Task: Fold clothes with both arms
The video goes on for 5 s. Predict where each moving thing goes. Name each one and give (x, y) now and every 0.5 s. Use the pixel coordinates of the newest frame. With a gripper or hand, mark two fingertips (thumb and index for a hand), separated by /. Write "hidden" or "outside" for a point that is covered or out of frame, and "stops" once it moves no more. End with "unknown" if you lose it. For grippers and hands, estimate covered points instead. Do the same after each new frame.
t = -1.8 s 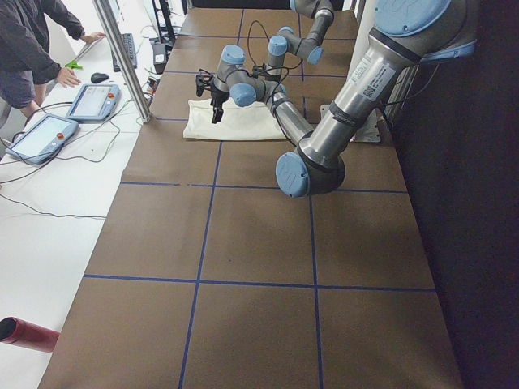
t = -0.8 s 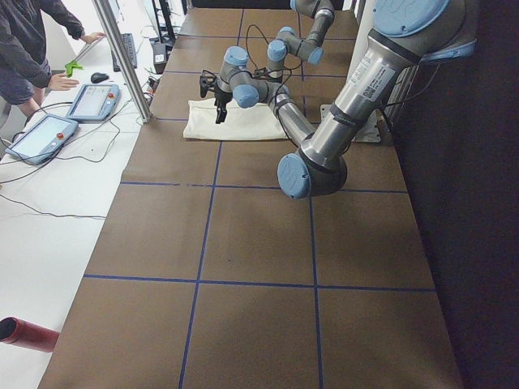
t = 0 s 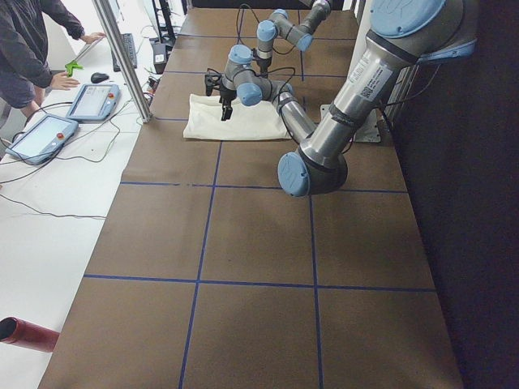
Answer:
hand on the left: (69, 75)/(80, 83) (69, 75)/(80, 83) (69, 75)/(80, 83) (69, 75)/(80, 83) (69, 75)/(80, 82) (69, 75)/(80, 82) (69, 75)/(80, 82) (54, 82)/(58, 91) (44, 86)/(40, 96) (47, 80)/(44, 89) (51, 73)/(48, 81)
hand on the right: (98, 40)/(106, 35) (98, 40)/(106, 35) (97, 40)/(105, 35) (96, 39)/(105, 35) (96, 39)/(105, 35) (97, 39)/(105, 35) (97, 38)/(105, 33) (74, 44)/(78, 44) (56, 51)/(58, 55) (61, 53)/(65, 55) (67, 55)/(72, 56)
robot's left gripper: (223, 121)/(221, 104) (223, 121)/(222, 104) (236, 129)/(232, 112) (272, 133)/(263, 119) (286, 135)/(275, 123) (288, 138)/(278, 127) (289, 139)/(281, 131) (286, 137)/(284, 134) (286, 130)/(286, 130) stops
robot's right gripper: (265, 87)/(263, 74) (244, 92)/(243, 80) (242, 96)/(239, 87) (248, 90)/(247, 82) (249, 89)/(248, 81) (248, 88)/(247, 80) (248, 88)/(247, 80) (247, 87)/(247, 79) (249, 87)/(249, 79) (263, 91)/(269, 84) (275, 101)/(284, 94)

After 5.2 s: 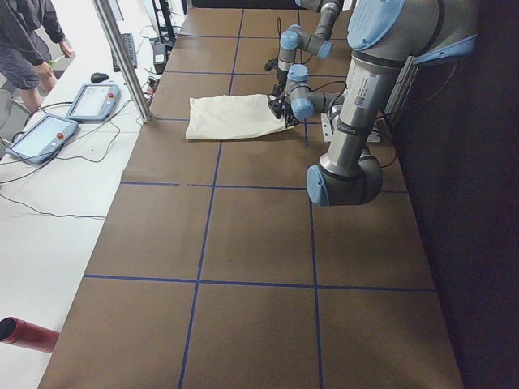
hand on the left: (52, 71)/(49, 79) outside outside outside outside outside outside outside outside outside (30, 58)/(28, 67)
hand on the right: (69, 56)/(74, 56) (70, 56)/(75, 55) (71, 56)/(77, 54) (73, 55)/(79, 51) (76, 47)/(81, 44) (78, 39)/(84, 37) (81, 28)/(86, 26) (81, 21)/(86, 18) (71, 25)/(77, 24) (62, 29)/(67, 30) (51, 37)/(57, 38)
robot's left gripper: (287, 126)/(287, 126) (287, 125)/(287, 124) (287, 125)/(287, 124) (287, 125)/(287, 124) (287, 126)/(287, 125) (287, 125)/(287, 125) (287, 125)/(287, 124) (288, 123)/(287, 123) (300, 116)/(300, 115) (303, 109)/(302, 108) (268, 104)/(268, 103)
robot's right gripper: (278, 103)/(287, 95) (282, 105)/(291, 96) (282, 106)/(291, 97) (281, 106)/(290, 98) (282, 107)/(288, 100) (282, 106)/(287, 101) (281, 105)/(283, 103) (281, 103)/(281, 103) (292, 97)/(292, 97) (289, 94)/(289, 94) (254, 87)/(254, 87)

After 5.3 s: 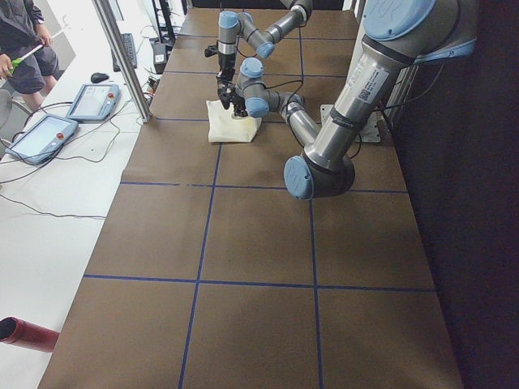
hand on the left: (12, 66)/(10, 75) (32, 57)/(32, 66) (31, 55)/(31, 64) (28, 54)/(28, 62) (28, 54)/(28, 62) (28, 54)/(28, 62) (28, 54)/(28, 63) (28, 55)/(28, 63) (28, 56)/(28, 64) (25, 57)/(26, 66) (22, 59)/(22, 67)
robot's left gripper: (237, 114)/(237, 113) (217, 126)/(216, 123) (212, 132)/(207, 117) (226, 133)/(220, 116) (243, 127)/(237, 111) (250, 129)/(245, 114) (251, 135)/(244, 119) (251, 136)/(245, 120) (247, 142)/(241, 124) (236, 155)/(232, 136) (212, 168)/(214, 150)
robot's right gripper: (227, 92)/(228, 92) (215, 99)/(217, 98) (210, 97)/(217, 92) (203, 82)/(211, 77) (202, 75)/(209, 68) (202, 74)/(209, 67) (203, 73)/(209, 66) (203, 71)/(209, 64) (209, 61)/(215, 55) (222, 45)/(226, 39) (237, 26)/(238, 19)

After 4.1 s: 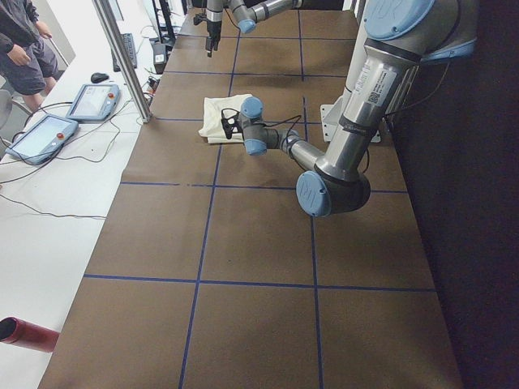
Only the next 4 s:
hand on the left: (28, 56)/(28, 64) (25, 58)/(25, 66) (21, 59)/(22, 68) (18, 61)/(19, 69) (16, 61)/(17, 69) (13, 62)/(15, 69) (15, 65)/(17, 72) (17, 69)/(19, 76) (19, 72)/(21, 80)
robot's left gripper: (245, 144)/(240, 126) (233, 157)/(230, 138) (208, 174)/(211, 156) (199, 223)/(212, 202) (204, 270)/(218, 245) (208, 282)/(220, 255) (216, 277)/(226, 251) stops
robot's right gripper: (211, 58)/(216, 52) (225, 42)/(228, 36) (239, 23)/(240, 16) (250, 7)/(251, 1) (253, 4)/outside (252, 4)/outside (252, 2)/outside (257, 3)/outside (258, 4)/outside

